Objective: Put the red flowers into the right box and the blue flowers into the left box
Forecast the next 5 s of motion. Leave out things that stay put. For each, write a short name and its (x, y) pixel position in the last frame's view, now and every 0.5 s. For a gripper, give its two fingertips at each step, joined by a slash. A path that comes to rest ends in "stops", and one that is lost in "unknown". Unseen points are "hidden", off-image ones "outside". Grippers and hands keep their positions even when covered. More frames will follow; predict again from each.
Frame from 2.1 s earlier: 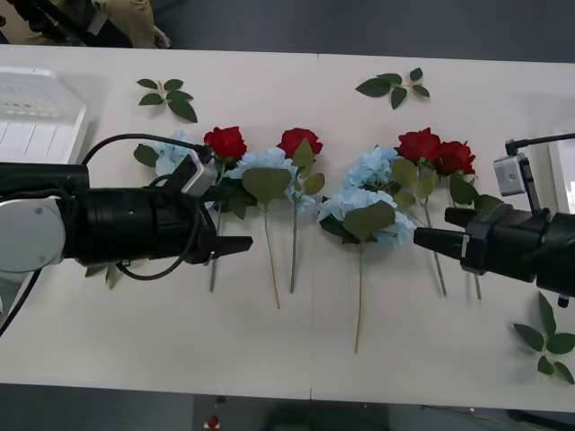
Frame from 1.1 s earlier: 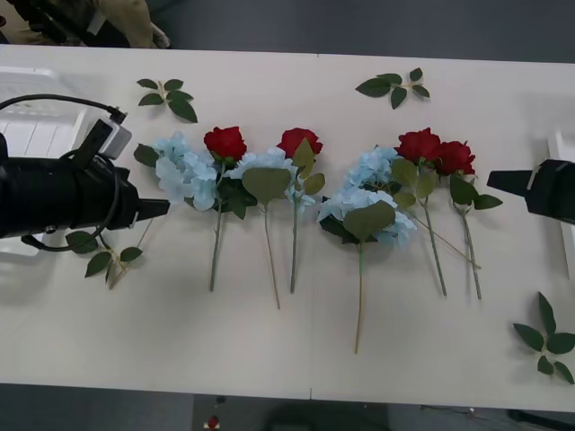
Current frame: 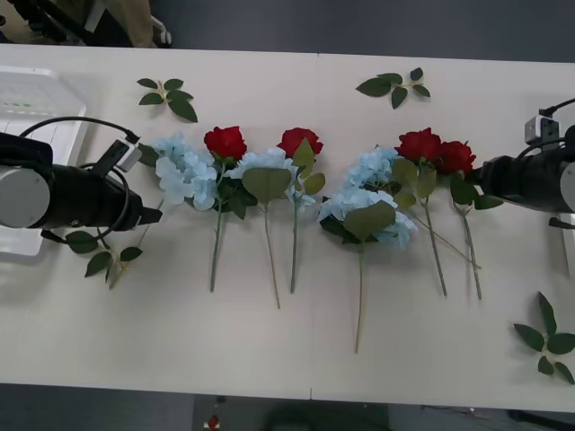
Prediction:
blue hydrangea: (171, 191) (171, 191) (171, 191) (171, 191) (174, 190) (178, 189) (150, 155) (61, 126) (2, 135) hidden (2, 170)
red rose: (464, 199) (464, 199) (464, 199) (464, 199) (466, 201) (467, 202) (507, 172) hidden hidden hidden hidden
green leaf sprig: (104, 255) (104, 255) (104, 255) (104, 255) (104, 254) (103, 253) (74, 221) (97, 236) stops
robot's left gripper: (159, 215)/(125, 191) (173, 223)/(140, 203) (177, 227)/(146, 204) (173, 226)/(144, 205) (163, 220)/(161, 219) (162, 210)/(162, 210) (125, 179)/(125, 179) (27, 159)/(27, 159) outside outside outside
robot's right gripper: (468, 179)/(514, 193) (459, 185)/(506, 195) (446, 188)/(490, 197) (438, 188)/(482, 197) (452, 189)/(469, 192) (462, 193)/(462, 193) (504, 158)/(505, 159) outside outside outside outside

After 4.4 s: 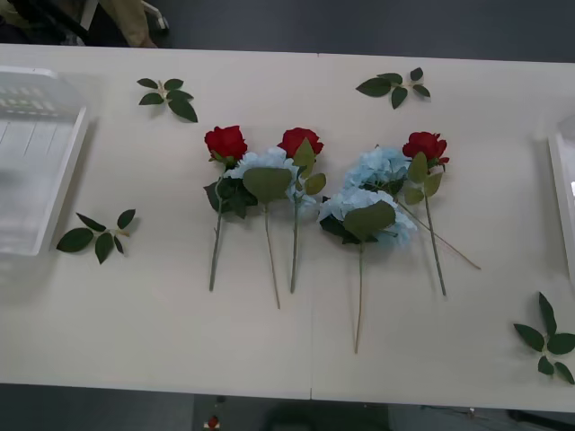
blue hydrangea: hidden (2, 169) (4, 173) hidden hidden (3, 184) hidden (4, 173) stops
robot's left gripper: outside outside outside outside (55, 171)/(12, 152) (144, 184)/(110, 167) (195, 197)/(164, 179) (212, 202)/(180, 187) (234, 203)/(200, 185) (237, 202)/(203, 186) (235, 205)/(203, 190)
robot's right gripper: outside outside outside outside outside (533, 137)/outside (497, 165)/(550, 172) (440, 183)/(487, 185) (406, 182)/(451, 183) (405, 187)/(450, 187) (396, 193)/(439, 193)

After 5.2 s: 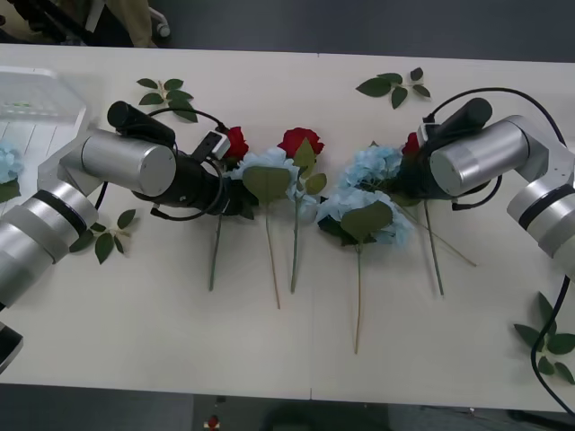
red rose: (225, 189) (221, 187) (217, 181) (204, 148) (191, 114) (226, 90) (272, 67) (290, 70) (315, 74) (322, 71) (325, 69)
red rose: (424, 191) (422, 193) (445, 184) (467, 153) (489, 123) (486, 124) (477, 134) stops
blue hydrangea: (363, 241) (363, 241) (375, 236) (394, 228) (413, 221) stops
blue hydrangea: (389, 190) (389, 190) (411, 188) (437, 168) (464, 148) (464, 145) (457, 146) stops
robot's left gripper: (238, 203)/(206, 187) (223, 196)/(218, 193) (213, 193)/(213, 192) (173, 176)/(173, 176) (186, 137)/(186, 137) (223, 91)/(223, 91) (272, 83)/(272, 82) (284, 92)/(284, 92) (312, 90)/(312, 89) (322, 87)/(322, 86) (321, 83)/(321, 83)
robot's right gripper: (396, 188)/(434, 188) (415, 186)/(416, 186) (442, 175)/(443, 175) (496, 136)/(496, 136) (486, 110)/(487, 110) (479, 115)/(491, 114) (462, 122)/(508, 118) (491, 134)/(532, 138) (529, 152)/(562, 150) (488, 178)/(514, 154) (410, 188)/(437, 159)

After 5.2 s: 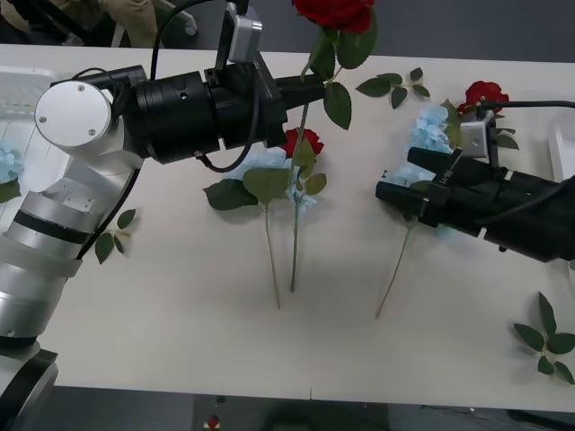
red rose: (324, 68) (324, 68) (324, 68) (324, 68) (326, 65) (363, 60) (466, 64) hidden hidden hidden hidden
robot's left gripper: (321, 83)/(321, 83) (321, 83)/(321, 83) (321, 83)/(321, 83) (321, 83)/(321, 83) (324, 89)/(318, 77) (334, 105)/(309, 63) (335, 106)/(308, 62) (321, 99)/(295, 57) (293, 152)/(273, 118) (269, 174)/(243, 154) (246, 195)/(213, 174)
robot's right gripper: (377, 184)/(405, 154) (318, 156)/(347, 131) (272, 155)/(301, 127) (278, 145)/(285, 138) (281, 141)/(282, 140) (301, 130)/(301, 129) (418, 134)/(418, 134) (556, 141)/(556, 141) outside outside outside

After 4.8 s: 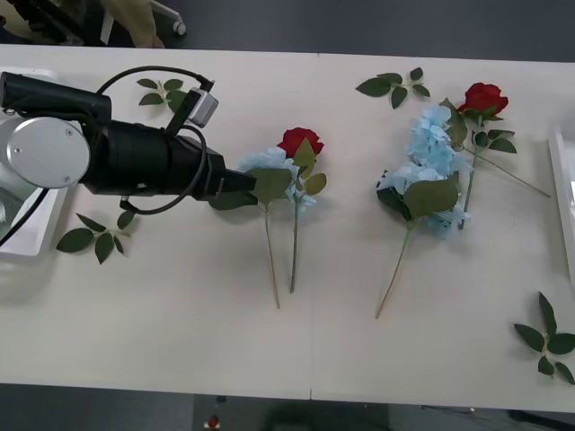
red rose: (300, 189) (300, 189) (300, 189) (300, 189) (300, 189) (300, 189) (300, 189) (300, 189) (300, 189) (300, 189) (314, 194)
robot's left gripper: (252, 183)/(221, 164) (248, 193)/(211, 175) (255, 206)/(216, 189) (269, 226)/(231, 207) (288, 228)/(248, 212) (287, 246)/(250, 228) (292, 253)/(255, 236) (284, 257)/(249, 239) (283, 264)/(250, 243) (282, 262)/(255, 241) (272, 254)/(265, 249)
robot's right gripper: outside outside outside (558, 185)/outside (506, 133)/(549, 149) (497, 113)/(539, 133) (483, 122)/(526, 142) (487, 119)/(530, 140) (489, 123)/(531, 147) (501, 122)/(544, 144) (505, 114)/(545, 138)

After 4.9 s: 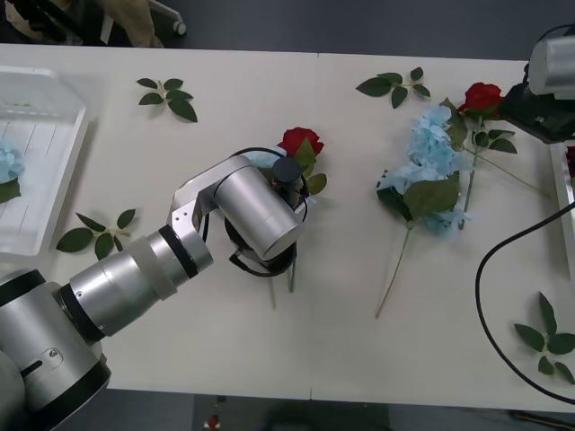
red rose: (480, 138) (480, 138) (480, 138) (480, 138) (480, 138) (484, 139) (489, 140) (508, 128) (539, 114) hidden hidden
blue hydrangea: (264, 202) (299, 215) (286, 208) (220, 140) (86, 86) (48, 114) (10, 143) (18, 170) (22, 175) stops
red rose: (300, 189) (367, 216) (365, 216) (365, 216) (365, 216) (363, 217) stops
robot's left gripper: (275, 257)/(262, 246) (268, 251)/(268, 251) (252, 242)/(252, 242) (185, 185)/(185, 185) (54, 148)/(54, 148) outside outside outside (26, 159)/outside (126, 135)/(99, 136) (208, 132)/(188, 128)
robot's right gripper: (504, 114)/(545, 137) (481, 124)/(519, 147) (454, 126)/(490, 149) (461, 132)/(496, 154) (464, 132)/(495, 152) (475, 145)/(484, 151) (479, 150)/(479, 150) (499, 138)/(499, 138) (537, 112)/(537, 112) outside outside

